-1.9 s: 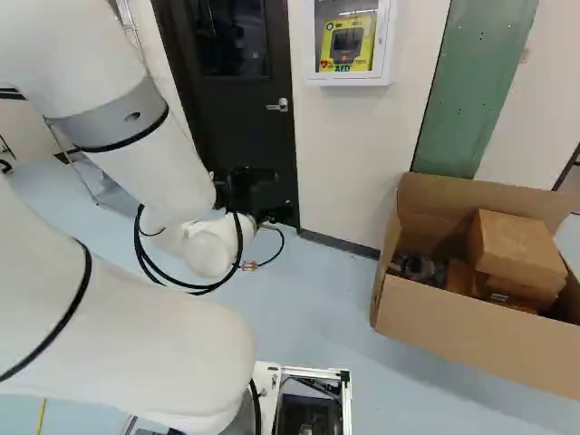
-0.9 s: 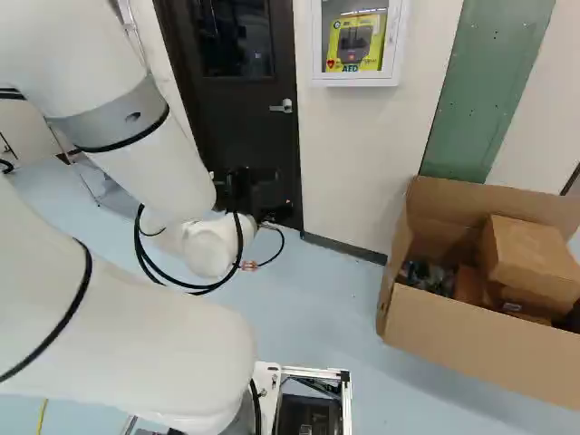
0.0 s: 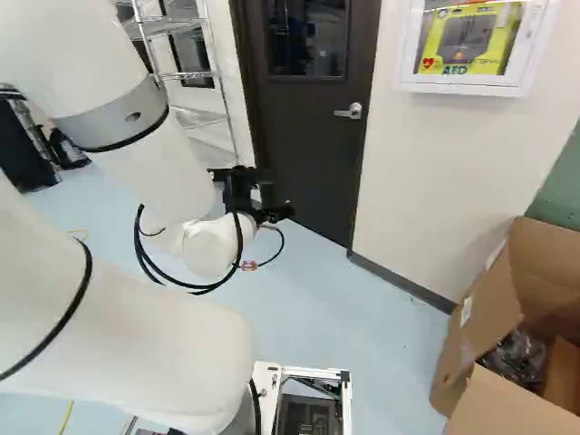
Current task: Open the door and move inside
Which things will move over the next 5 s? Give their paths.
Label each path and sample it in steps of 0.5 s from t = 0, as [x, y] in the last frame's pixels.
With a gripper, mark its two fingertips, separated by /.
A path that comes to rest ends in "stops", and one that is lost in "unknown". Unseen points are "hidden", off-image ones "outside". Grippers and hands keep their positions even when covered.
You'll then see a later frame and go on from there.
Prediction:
dark door with window and silver lever handle: [306, 113] [328, 118] [317, 123] [289, 129] [262, 134] [237, 137] [211, 140] [201, 144] stops
black two-finger gripper: [223, 205]/[288, 205] [223, 205]/[288, 205] [223, 205]/[288, 205] [223, 205]/[288, 205] [223, 205]/[288, 205] [223, 205]/[288, 205] [223, 205]/[288, 205] [223, 205]/[288, 205] [223, 205]/[288, 205] [225, 202]/[289, 202] [227, 192]/[290, 192]

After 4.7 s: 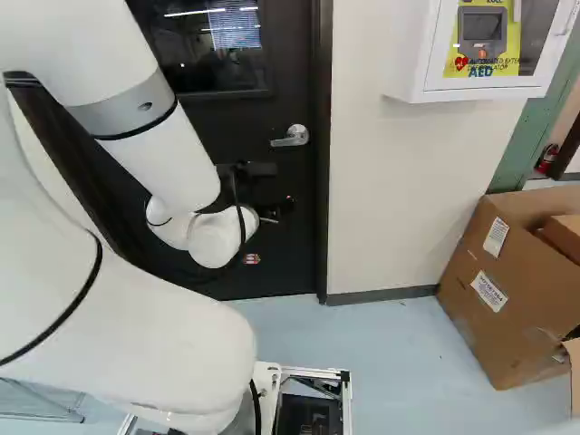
black two-finger gripper: [227, 199]/[289, 199] [227, 187]/[290, 187] [227, 173]/[290, 173] [227, 161]/[290, 161] [227, 147]/[290, 147] [226, 133]/[289, 133] [226, 124]/[285, 124] [227, 126]/[282, 126] [228, 135]/[279, 135] [229, 143]/[276, 144] [231, 152]/[276, 152]

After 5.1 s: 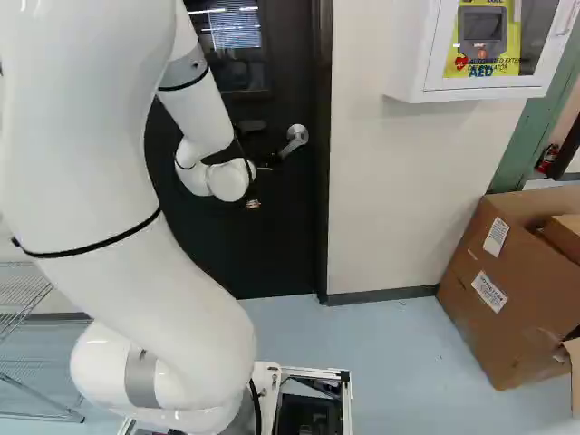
black two-finger gripper: [232, 153]/[276, 154] [234, 164]/[277, 165] [230, 164]/[276, 165] [227, 158]/[275, 159] [225, 149]/[275, 150] [224, 139]/[275, 140] [234, 125]/[283, 126] [238, 130]/[285, 131] [243, 136]/[287, 137] [245, 145]/[288, 146] [248, 154]/[289, 155]

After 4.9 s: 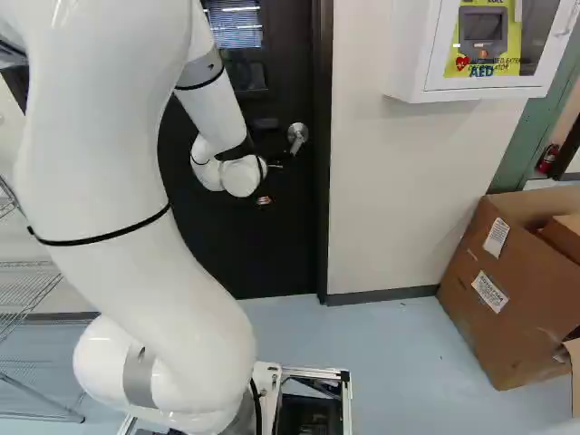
black two-finger gripper: [247, 153]/[289, 154] [251, 158]/[290, 159] [254, 158]/[291, 159] [257, 154]/[291, 154] [260, 151]/[292, 152] [262, 149]/[293, 150] [264, 148]/[293, 149] [262, 148]/[292, 149] [257, 150]/[288, 151] [248, 151]/[280, 152] [239, 151]/[270, 152]

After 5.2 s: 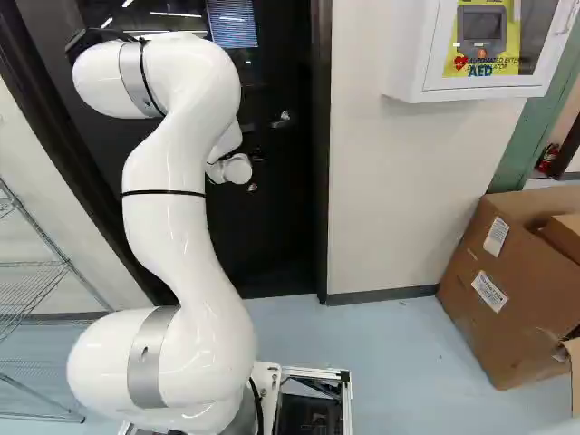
black two-finger gripper: [236, 150]/[266, 151] [234, 149]/[262, 150] [232, 149]/[259, 150] [227, 149]/[255, 150] [224, 151]/[253, 152] [224, 153]/[256, 154] [227, 156]/[261, 156] [230, 159]/[266, 160] [232, 163]/[272, 164] [234, 167]/[278, 168] [235, 173]/[284, 174]

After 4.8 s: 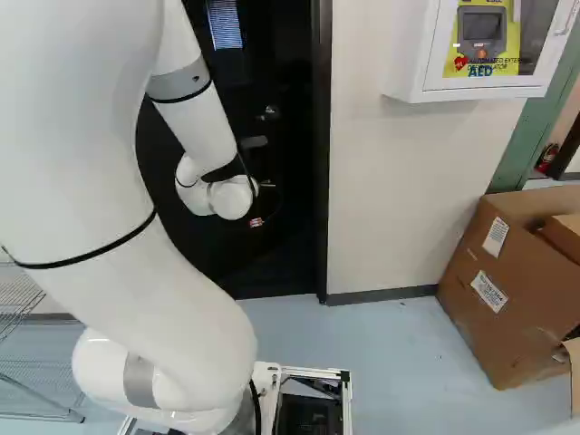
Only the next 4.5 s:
dark door with window and silver lever handle: [189, 132] [189, 132] [189, 132] [190, 133] [190, 134] [190, 136] [189, 139] [177, 145] [163, 152] [150, 159]
black two-finger gripper: [235, 170]/[282, 171] [237, 178]/[287, 179] [236, 185]/[292, 186] stops

